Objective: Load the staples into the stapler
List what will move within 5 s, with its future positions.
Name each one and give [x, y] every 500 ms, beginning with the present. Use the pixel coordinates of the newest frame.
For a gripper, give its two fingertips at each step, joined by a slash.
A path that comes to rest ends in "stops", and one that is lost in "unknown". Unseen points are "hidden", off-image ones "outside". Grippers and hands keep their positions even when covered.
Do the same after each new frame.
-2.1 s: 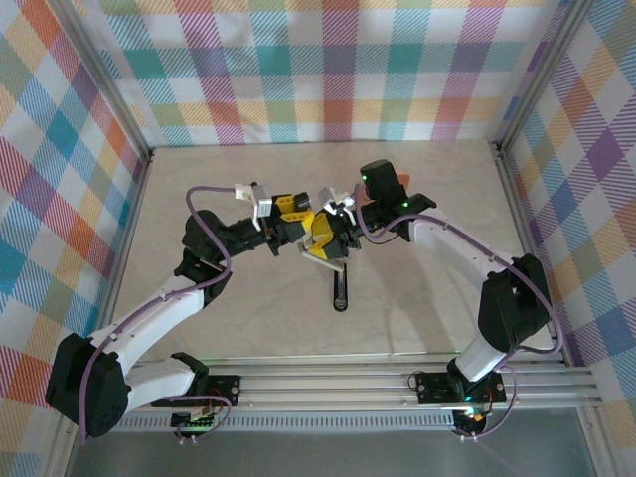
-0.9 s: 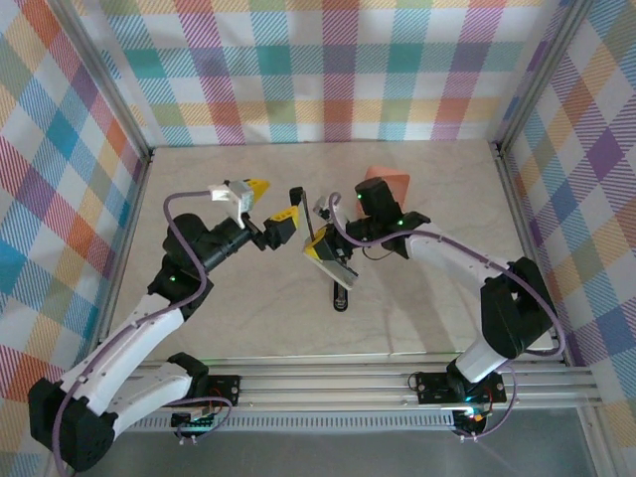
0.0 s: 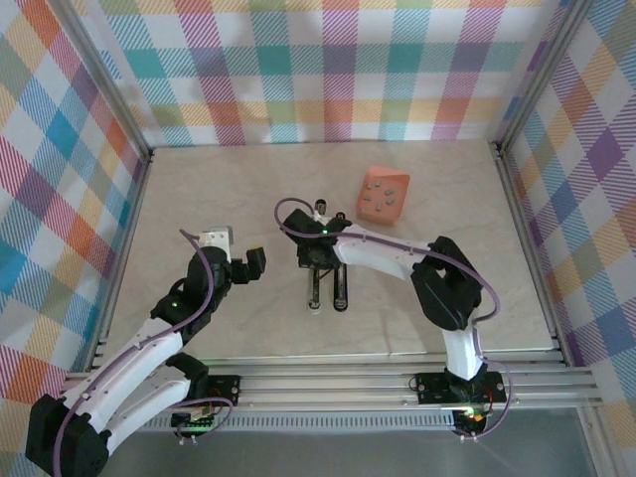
pink tray: [383, 196] [383, 196] [383, 196] [383, 196] [383, 196] [383, 196] [383, 196] [383, 196] [389, 213] [406, 251] [408, 254]
staple strip: [379, 207] [379, 207] [379, 207] [379, 207] [379, 207] hidden [379, 207] [379, 207] [385, 226] [401, 265] [403, 267]
staple strip: [389, 192] [389, 192] [389, 192] [389, 192] [389, 192] hidden [389, 192] [389, 192] [396, 210] [412, 248] [414, 250]
robot's left gripper: [220, 250]/[256, 248] [222, 250]/[258, 250] [225, 252]/[261, 251] [227, 251]/[263, 250] [228, 250]/[263, 250] [239, 247]/[273, 248] [261, 231]/[293, 233] [271, 228]/[302, 230] [272, 226]/[302, 229] [262, 232]/[293, 235] [256, 241]/[287, 244]
robot's right gripper: [314, 256]/[319, 257] [318, 258]/[323, 258] [318, 258]/[323, 258] [316, 259]/[322, 260] [312, 246]/[327, 247] [370, 210]/[384, 215] [392, 214]/[404, 220] [392, 215]/[401, 220] [402, 239]/[410, 241] [420, 283]/[430, 285] [403, 247]/[419, 250]

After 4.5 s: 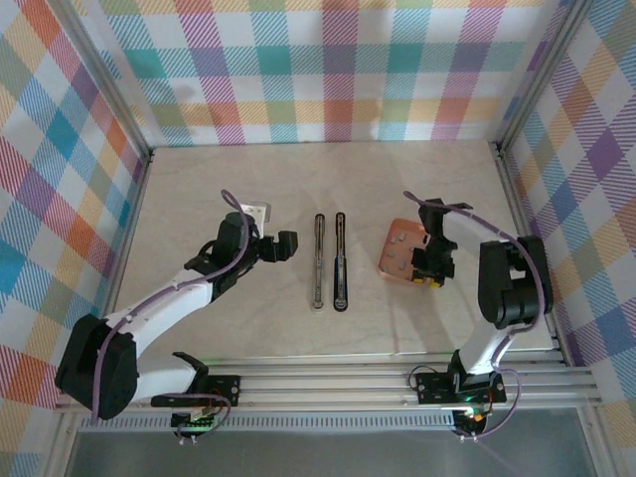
robot's left gripper: [262, 232]/[293, 235] [256, 241]/[287, 244] [255, 244]/[287, 247] [255, 244]/[287, 246] [253, 241]/[285, 243] [261, 255]/[290, 259] [268, 256]/[296, 261] [271, 255]/[299, 261] [276, 254]/[303, 261] [270, 251]/[299, 259] [257, 265]/[286, 272]
robot's right gripper: [420, 282]/[429, 284] [404, 247]/[420, 250] [378, 248]/[391, 249] [378, 256]/[383, 256] [373, 264]/[383, 263] [390, 253]/[401, 253] [394, 265]/[403, 264] [396, 266]/[402, 265] [398, 264]/[402, 264] [393, 256]/[398, 257] [385, 257]/[390, 257]

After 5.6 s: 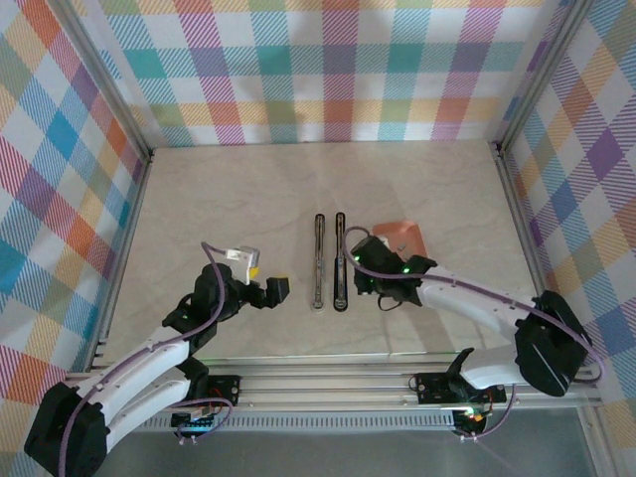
robot's left gripper: [260, 269]/[288, 278] [260, 275]/[288, 285] [261, 284]/[289, 291] stops
robot's right gripper: [361, 277]/[367, 277] [342, 291]/[347, 290] [341, 290]/[346, 290] [340, 292]/[345, 291] [338, 291]/[343, 290] [337, 289]/[342, 289] [335, 291]/[340, 290] [337, 293]/[342, 293] [338, 286]/[343, 286] [338, 290]/[344, 290] [338, 293]/[343, 293]

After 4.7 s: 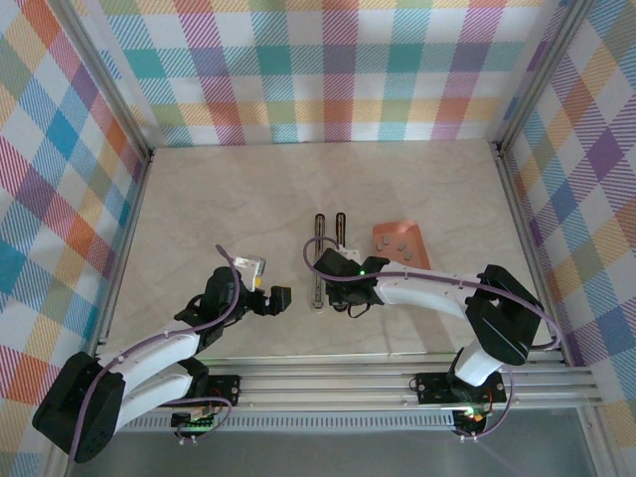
robot's right gripper: [338, 291]/[343, 290] [338, 293]/[343, 293] [339, 294]/[343, 294] [337, 296]/[347, 295] [340, 287]/[352, 287] [341, 286]/[351, 288] [340, 287]/[347, 288] [340, 288]/[347, 289] [344, 275]/[354, 276] [390, 248]/[401, 252] [395, 243]/[405, 248]

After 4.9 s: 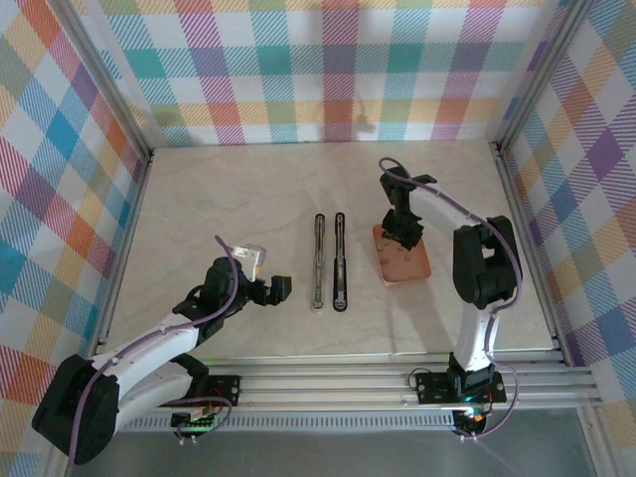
staple strip: [401, 246] [401, 246] [401, 246] [401, 246] hidden hidden hidden hidden [360, 326] stops
robot's right gripper: [394, 240]/[404, 246] [400, 242]/[409, 247] [398, 244]/[405, 249] [399, 245]/[403, 248] [397, 239]/[402, 242] [367, 285]/[373, 286] [359, 321]/[365, 322] [356, 328]/[365, 328] [355, 317]/[365, 318] [354, 320]/[364, 321] [357, 324]/[366, 325]

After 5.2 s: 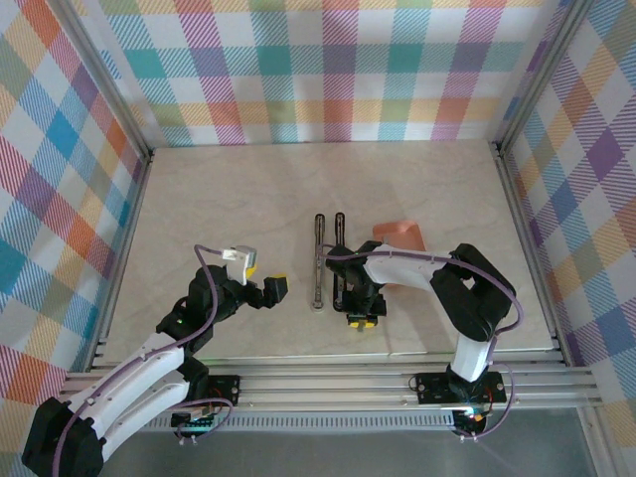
robot's right gripper: [357, 325]/[365, 325] [359, 323]/[365, 324] [344, 306]/[349, 306] [323, 292]/[328, 292] [315, 292]/[321, 292] stops

